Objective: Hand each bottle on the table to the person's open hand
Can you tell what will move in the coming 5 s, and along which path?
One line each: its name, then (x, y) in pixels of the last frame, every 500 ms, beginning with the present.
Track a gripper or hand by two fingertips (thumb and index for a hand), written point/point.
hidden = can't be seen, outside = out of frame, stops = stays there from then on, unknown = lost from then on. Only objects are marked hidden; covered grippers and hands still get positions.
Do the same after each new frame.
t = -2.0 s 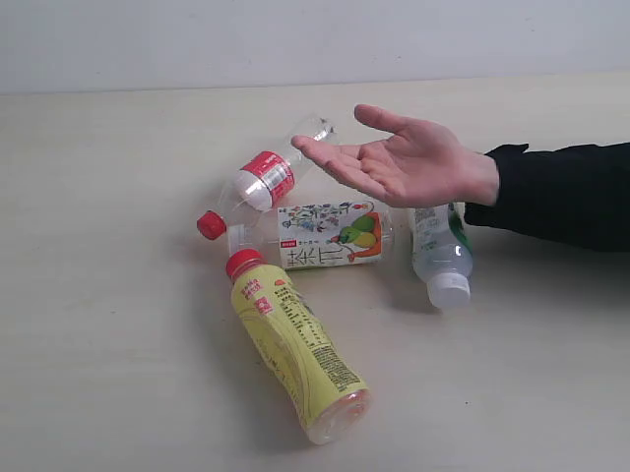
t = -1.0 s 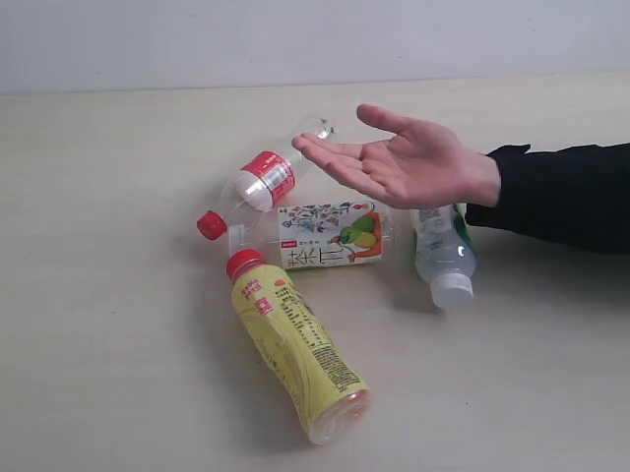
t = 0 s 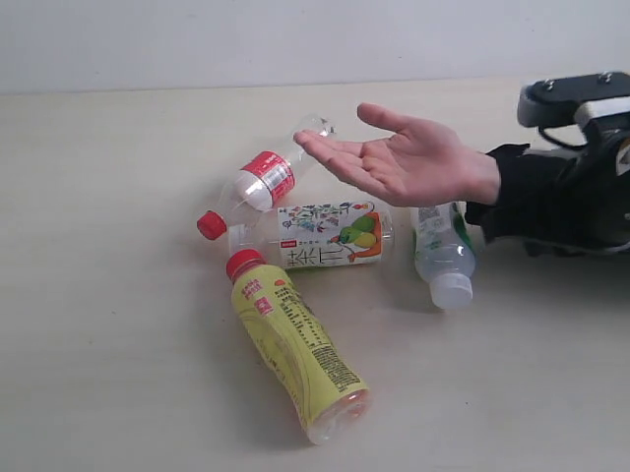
white-capped bottle with green and white label: (443, 239) (443, 239) (443, 239) (443, 239) (443, 239) (456, 253) (483, 281) (489, 290) (489, 293) stops
person's hand: (359, 109)/(298, 133) (359, 111)/(298, 133) (358, 112)/(298, 132) (358, 110)/(299, 129) (359, 104)/(300, 121) (360, 102)/(301, 117) (359, 102)/(301, 118) stops
robot's right gripper: (530, 243)/(543, 241) (454, 245)/(497, 241) (430, 250)/(498, 243) (408, 247)/(472, 244) (412, 242)/(468, 244) (424, 259)/(483, 260) (458, 279)/(525, 276) (456, 288)/(522, 285) (461, 300)/(526, 297) (454, 308)/(516, 305) (453, 306)/(515, 303)

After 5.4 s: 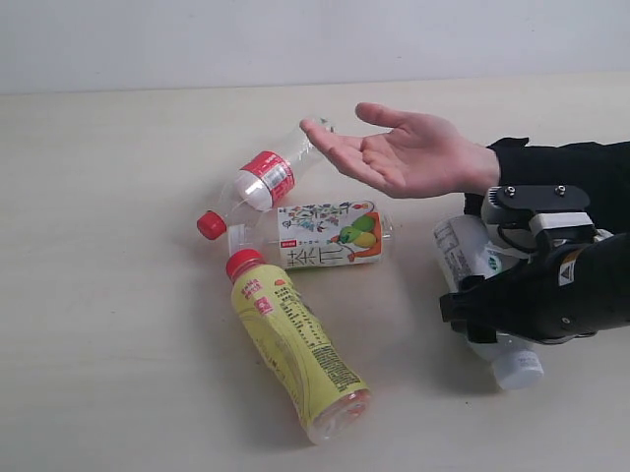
white-capped bottle with green and white label: (485, 296) (497, 296) (550, 257) (503, 203) (427, 148) (399, 136) (395, 142) (393, 145) (389, 146) stops
person's hand: (357, 109)/(302, 123) (357, 109)/(303, 122) (356, 109)/(303, 123) (356, 112)/(305, 124) (358, 116)/(307, 125) (360, 122)/(306, 131) (362, 124)/(306, 133) (362, 123)/(307, 132) (363, 121)/(311, 128) (364, 119)/(316, 124) (366, 118)/(320, 121)
robot's right gripper: (455, 322)/(523, 318) (464, 322)/(529, 318) (531, 305)/(609, 298) (475, 205)/(550, 203) (388, 151)/(451, 150) (368, 157)/(428, 158) (368, 159)/(429, 160) (366, 159)/(432, 160) (363, 160)/(435, 160) (362, 154)/(433, 153) (362, 155)/(432, 152)

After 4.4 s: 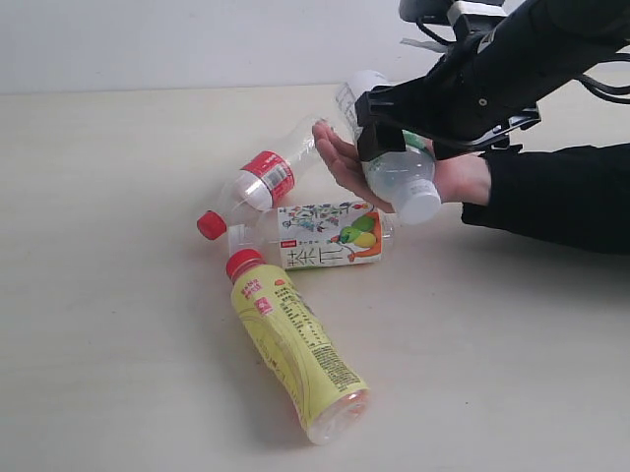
person's hand: (364, 119)/(315, 124) (365, 118)/(319, 122) (368, 116)/(325, 119) (372, 107)/(328, 110) outside outside outside outside (539, 0)/(497, 0) (457, 25)/(410, 21) (406, 43)/(354, 37)
robot's right gripper: (362, 154)/(433, 153) (362, 154)/(432, 152) (361, 150)/(431, 147) (366, 89)/(442, 87) outside outside outside stops

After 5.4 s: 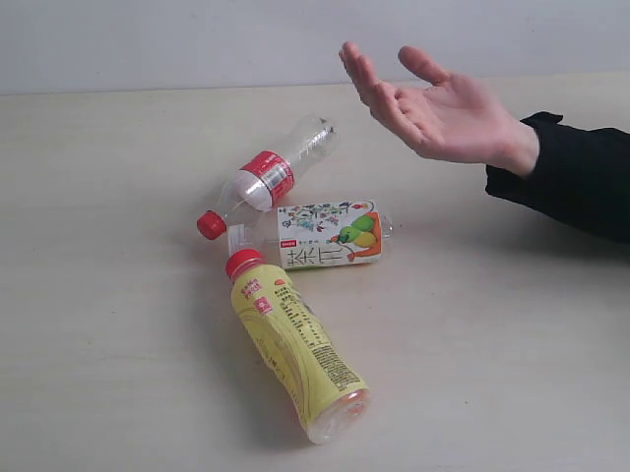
yellow bottle with red cap: (297, 346) (297, 346) (297, 346) (297, 346) (297, 346) (293, 322) (289, 297) (285, 272) (375, 168) (406, 159) (409, 168)
person's hand: (402, 50)/(348, 44) (391, 65)/(326, 72) (380, 83)/(315, 99) (377, 89)/(313, 107) (379, 88)/(315, 102) (379, 88)/(315, 104) (379, 89)/(314, 105) (379, 90)/(314, 106) (377, 98)/(312, 115) (377, 108)/(317, 123) (378, 116)/(321, 129)
robot's right gripper: outside outside (530, 289)/(531, 288) (359, 303)/(388, 284) (263, 336)/(334, 292) (271, 389)/(332, 344) (272, 390)/(327, 356) (251, 321)/(314, 285) (339, 199)/(406, 178) (384, 186)/(449, 176) (371, 198)/(431, 184)

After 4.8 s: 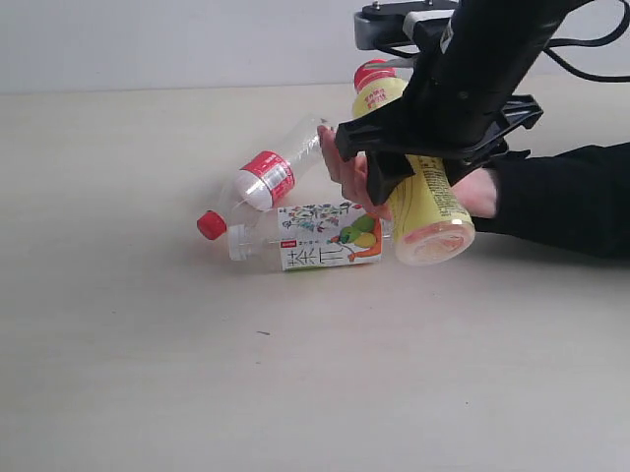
yellow bottle with red cap: (411, 167) (405, 170) (408, 168) (409, 184) (493, 116) (577, 48) hidden hidden hidden hidden hidden
person's hand: (378, 114)/(320, 128) (379, 118)/(322, 131) (381, 117)/(327, 128) (384, 120)/(327, 132) (456, 65)/(395, 72) (527, 11)/(464, 12) outside outside outside outside outside
robot's right gripper: (373, 197)/(435, 184) (369, 198)/(428, 184) (372, 197)/(431, 181) (367, 198)/(438, 179) (363, 180)/(437, 159) outside outside stops

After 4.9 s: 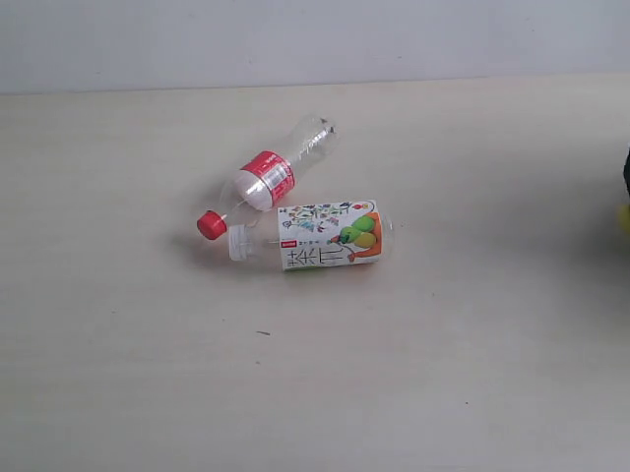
clear tea bottle with fruit label: (315, 236) (315, 236) (315, 236) (315, 236) (315, 236) (315, 236) (315, 236) (315, 236) (319, 240) (314, 249) (281, 260)
person's hand: outside (477, 0)/(428, 0) (410, 78)/(340, 101) (383, 110)/(307, 137) (384, 107)/(311, 130) (385, 105)/(315, 124) (389, 103)/(322, 119) stops
robot's right gripper: outside outside outside outside (397, 154)/(397, 153) (300, 220)/(302, 210) (282, 252)/(288, 192) (288, 268)/(291, 207) (300, 271)/(303, 212) (299, 274)/(302, 226) (244, 296)/(262, 247)

